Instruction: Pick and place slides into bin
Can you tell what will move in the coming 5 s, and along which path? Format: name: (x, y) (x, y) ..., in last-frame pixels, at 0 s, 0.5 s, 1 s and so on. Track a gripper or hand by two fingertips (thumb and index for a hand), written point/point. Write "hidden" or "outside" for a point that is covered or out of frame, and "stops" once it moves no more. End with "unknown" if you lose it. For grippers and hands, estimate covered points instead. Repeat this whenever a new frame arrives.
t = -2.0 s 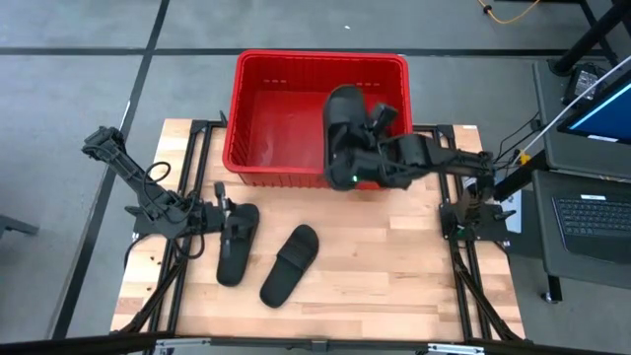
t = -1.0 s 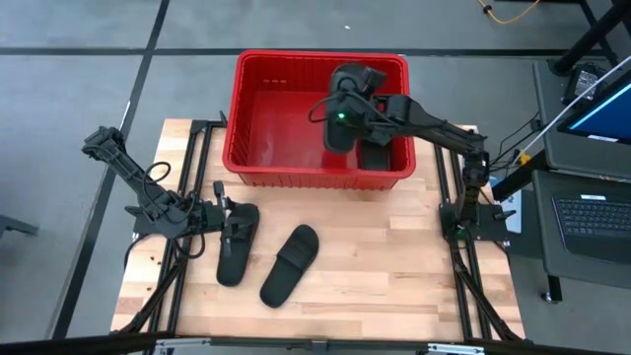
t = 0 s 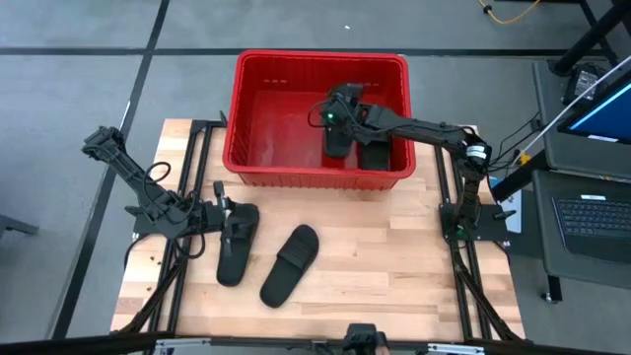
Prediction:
black slide sandal: (339, 121) (338, 125) (339, 126) (340, 128) (340, 131) (341, 137) (341, 141) stops
right gripper: (335, 117)/(338, 113) (335, 120)/(338, 116) (336, 121)/(339, 117) (336, 123)/(339, 119) (336, 126)/(339, 122) (337, 132)/(340, 128) (338, 137)/(341, 133) (337, 138)/(340, 134) stops

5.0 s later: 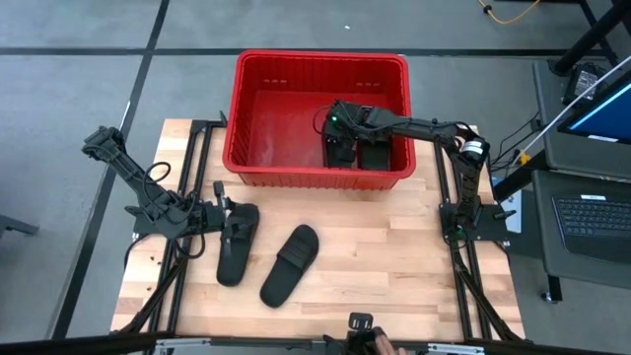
left gripper: (252, 221)/(252, 223) (252, 221)/(252, 223) (252, 221)/(252, 223) (252, 221)/(252, 223) (252, 221)/(252, 223) (252, 221)/(252, 223) (252, 221)/(252, 223) (258, 210)/(258, 212) (265, 207)/(265, 210) (272, 220)/(273, 225) (279, 233)/(280, 240)
right gripper: (333, 141)/(339, 131) (332, 138)/(338, 128) (332, 132)/(337, 123) (332, 123)/(336, 114) (327, 136)/(329, 130) (332, 176)/(332, 172) (332, 208)/(332, 206) (333, 210)/(333, 208) (336, 206)/(336, 204) (342, 199)/(342, 197) (347, 193)/(347, 191)

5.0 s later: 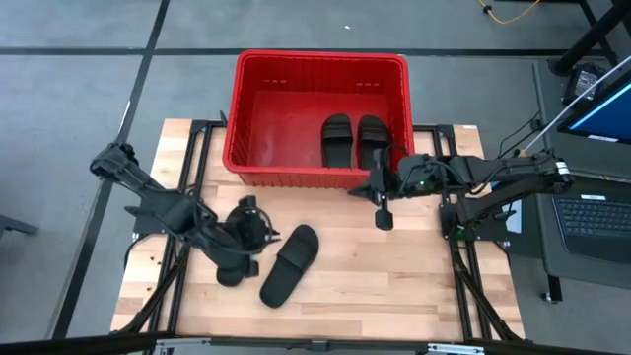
black slide sandal: (290, 265) (290, 265) (290, 265) (290, 265) (291, 262) (292, 261) (292, 261) (293, 261) (302, 238) (314, 207) (317, 173)
left gripper: (279, 233)/(280, 240) (283, 243)/(286, 251) (286, 254)/(292, 262) (286, 256)/(298, 263) (287, 251)/(300, 259) (289, 250)/(300, 256) (291, 250)/(298, 255) (293, 250)/(297, 254) (302, 226)/(306, 229) (314, 194)/(318, 197) (317, 160)/(321, 163)
right gripper: (347, 193)/(347, 191) (353, 195)/(353, 193) (359, 196)/(359, 194) (372, 193)/(372, 191) (377, 192)/(377, 190) (378, 192)/(378, 190) (378, 192)/(378, 190) (378, 192)/(378, 190) (383, 190)/(383, 188) (389, 186)/(389, 184) (393, 180)/(393, 178)

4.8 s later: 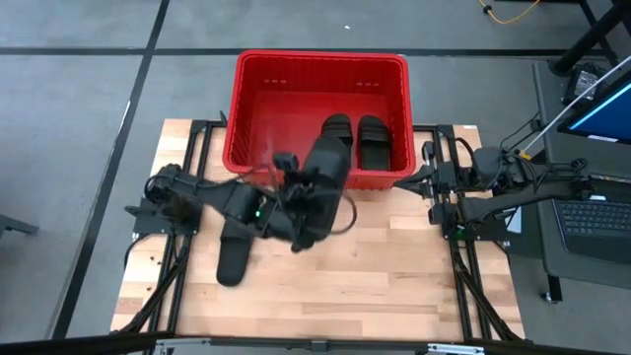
black slide sandal: (321, 188) (310, 150) (304, 116) (306, 93) (310, 89) (309, 97) (302, 111) (303, 118) (303, 124) (302, 129) (303, 132)
left gripper: (321, 176)/(325, 178) (312, 137)/(315, 140) (306, 105)/(310, 108) (307, 84)/(311, 87) (311, 81)/(315, 84) (309, 89)/(313, 92) (303, 103)/(307, 106) (303, 110)/(307, 113) (303, 116)/(307, 119) (302, 121)/(306, 124) (303, 124)/(307, 127)
right gripper: (393, 184)/(393, 182) (393, 175)/(393, 173) (387, 159)/(387, 157) (374, 138)/(374, 136) (370, 133)/(370, 131) (370, 132)/(370, 130) (373, 128)/(373, 126) stops
hand on the left: outside outside outside outside (259, 342)/(259, 324) (256, 347)/(256, 332) (246, 353)/(245, 345) (253, 352)/(252, 340) (257, 351)/(257, 337) stops

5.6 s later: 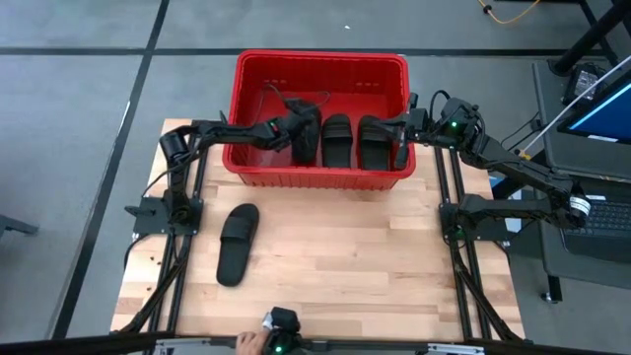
left gripper: (306, 124)/(310, 127) (306, 124)/(310, 127) (306, 122)/(310, 129) (309, 121)/(311, 132) (305, 117)/(307, 128) (290, 115)/(292, 126) (277, 145)/(278, 156) (265, 184)/(265, 195) (254, 211)/(255, 222) (243, 226)/(249, 236) (235, 236)/(247, 240)

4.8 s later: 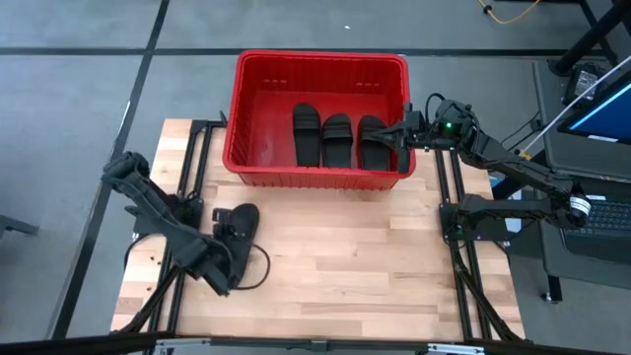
left gripper: (236, 232)/(247, 238) (234, 242)/(247, 245) (232, 239)/(245, 242) (232, 236)/(244, 239) (234, 233)/(242, 235) (237, 231)/(242, 233) (235, 230)/(243, 233) (234, 225)/(245, 230) (235, 222)/(247, 226) (240, 221)/(246, 223) (244, 230)/(249, 232)

